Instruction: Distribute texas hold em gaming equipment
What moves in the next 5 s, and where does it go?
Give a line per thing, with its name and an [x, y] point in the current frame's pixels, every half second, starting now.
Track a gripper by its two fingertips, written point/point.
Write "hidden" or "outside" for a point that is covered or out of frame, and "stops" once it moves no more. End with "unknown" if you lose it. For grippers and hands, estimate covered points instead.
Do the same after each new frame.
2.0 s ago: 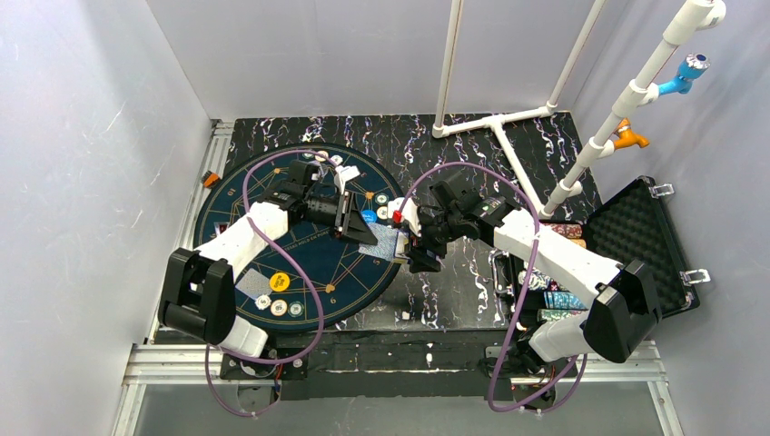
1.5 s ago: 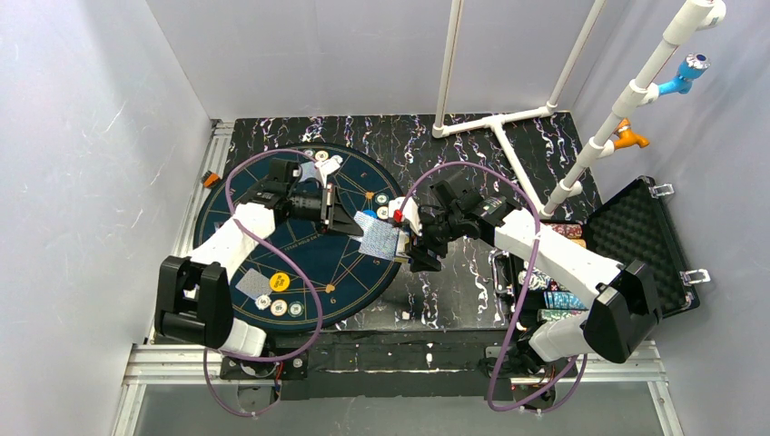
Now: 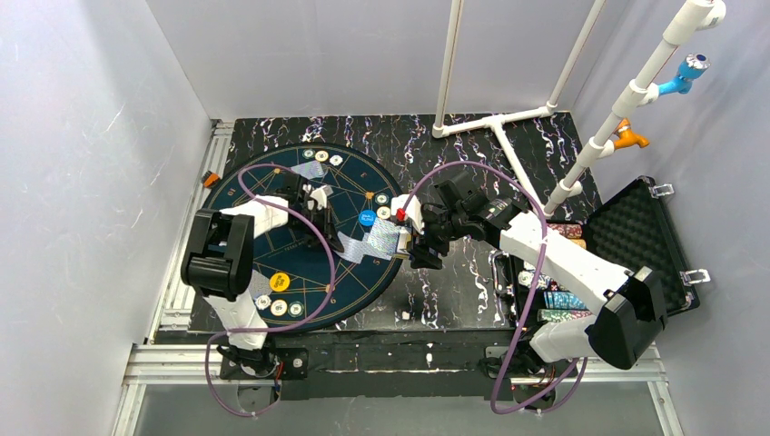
blue-backed playing card: [383, 237] [383, 237] [383, 237] [381, 241] [379, 242] [377, 239] [371, 232] [351, 221] [291, 238] [239, 254] [230, 263]
left gripper: [344, 249]/[340, 252] [362, 236]/[353, 244] [348, 222]/[338, 228] [358, 227]/[350, 235] [376, 243]/[368, 248] [373, 243]/[371, 246] [365, 237]/[362, 239] [344, 228]/[342, 230] [285, 243]/[282, 245] [234, 258]/[231, 260] [222, 266]/[220, 268]

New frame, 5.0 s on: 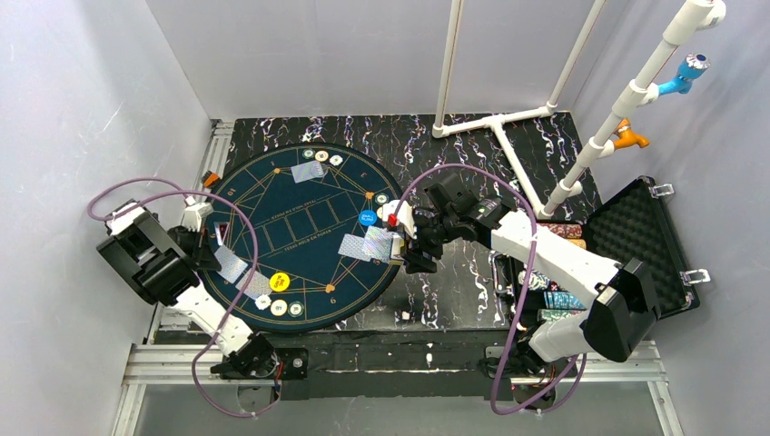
blue-backed playing card: [230, 264] [241, 275] stops
left gripper: [221, 266]/[219, 269] [236, 281]/[229, 285] [241, 259]/[231, 265] [304, 236]/[295, 244] [374, 232]/[365, 238] [382, 242]/[376, 245] [368, 235]/[364, 238] [360, 231]/[356, 235] [369, 240]/[364, 244] [359, 237]/[356, 240] [354, 230]/[348, 237]

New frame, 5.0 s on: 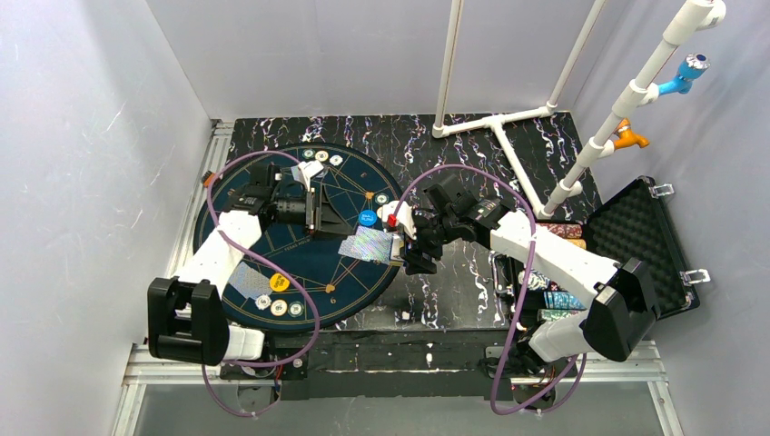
blue-backed playing card: [373, 243] [373, 243] [366, 238] [364, 234] [354, 218] [322, 182] [307, 186] [294, 189] [285, 185] [276, 181] [292, 176]
left gripper: [353, 229]/[347, 236] [369, 245]/[365, 248] [357, 240]/[355, 243] [354, 234]/[352, 236] [345, 218]/[343, 220] [316, 186]/[313, 188] [303, 188]/[301, 191] [291, 190]/[289, 193] [279, 186]/[277, 189] [267, 182]/[265, 184] [286, 178]/[283, 182]

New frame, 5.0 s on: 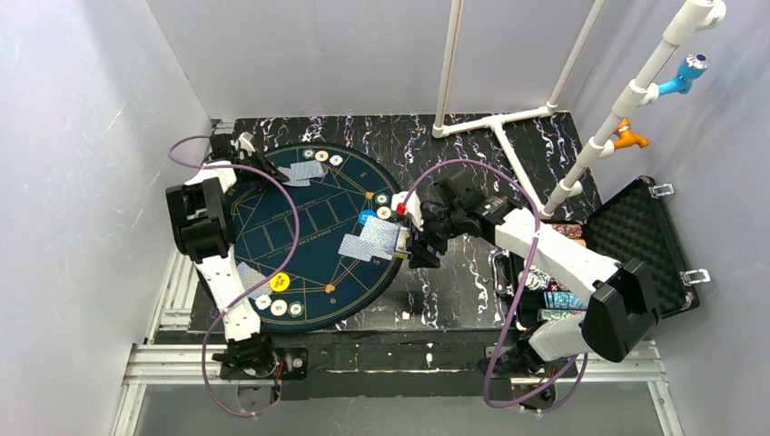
blue-backed face card: [380, 234] [380, 234] [380, 234] [380, 234] [380, 234] [380, 234] [378, 234] [364, 225] [308, 219] hidden hidden
left gripper: [288, 178]/[284, 182] [289, 172]/[284, 178] [291, 165]/[283, 175] [292, 159]/[283, 172] [318, 179]/[310, 190] [351, 206]/[345, 213] [377, 229]/[373, 233] [360, 222]/[357, 224] [306, 218]/[303, 220] [264, 219]/[260, 221] [258, 228]/[252, 230]

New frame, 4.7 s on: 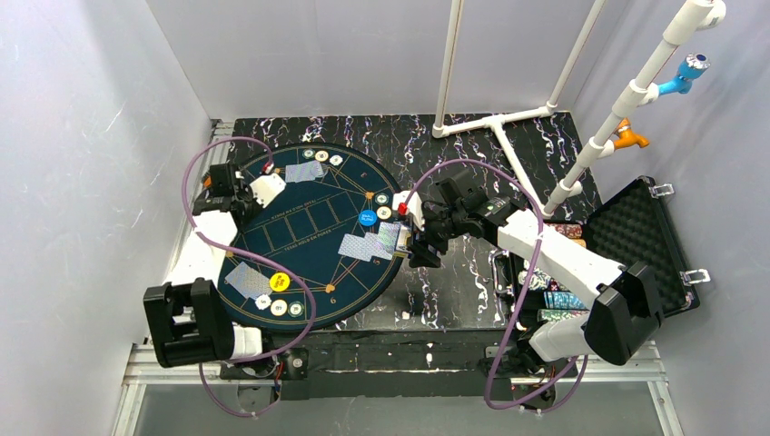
blue-backed face card: [387, 237] [387, 237] [387, 237] [387, 237] [387, 238] [387, 239] [386, 240] [384, 240] [381, 238] [360, 229] [286, 206]
left gripper: [254, 220]/[249, 223] [262, 234]/[255, 235] [277, 232]/[265, 234] [302, 222]/[283, 227] [338, 219]/[320, 225] [367, 229]/[355, 234] [387, 236]/[380, 241] [388, 237]/[382, 241] [381, 236]/[378, 239] [354, 229]/[351, 231] [283, 215]/[278, 216]

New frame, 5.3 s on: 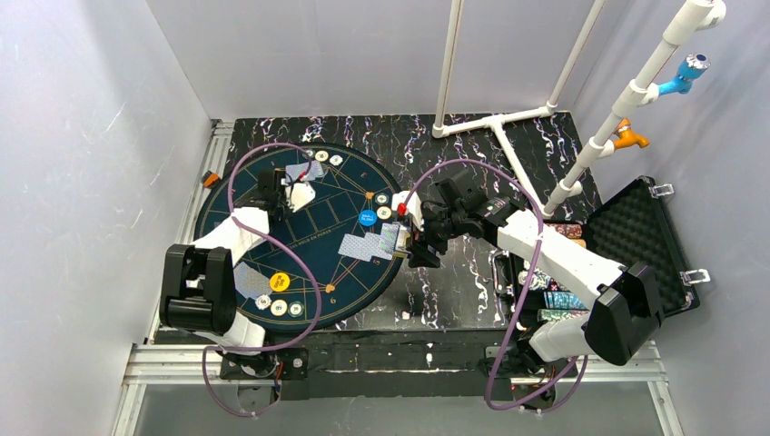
blue-backed playing card: [389, 238] [389, 238] [389, 238] [388, 240] [386, 243] [384, 246] [384, 247] [384, 246] [380, 244] [357, 234] [315, 214]
left gripper: [278, 224]/[273, 225] [293, 238]/[286, 239] [321, 238]/[294, 255] [360, 232]/[347, 241] [382, 241]/[375, 245] [380, 249]/[375, 252] [385, 252]/[380, 254] [388, 251]/[383, 254] [375, 248]/[373, 251] [349, 240]/[347, 242] [309, 218]/[306, 220]

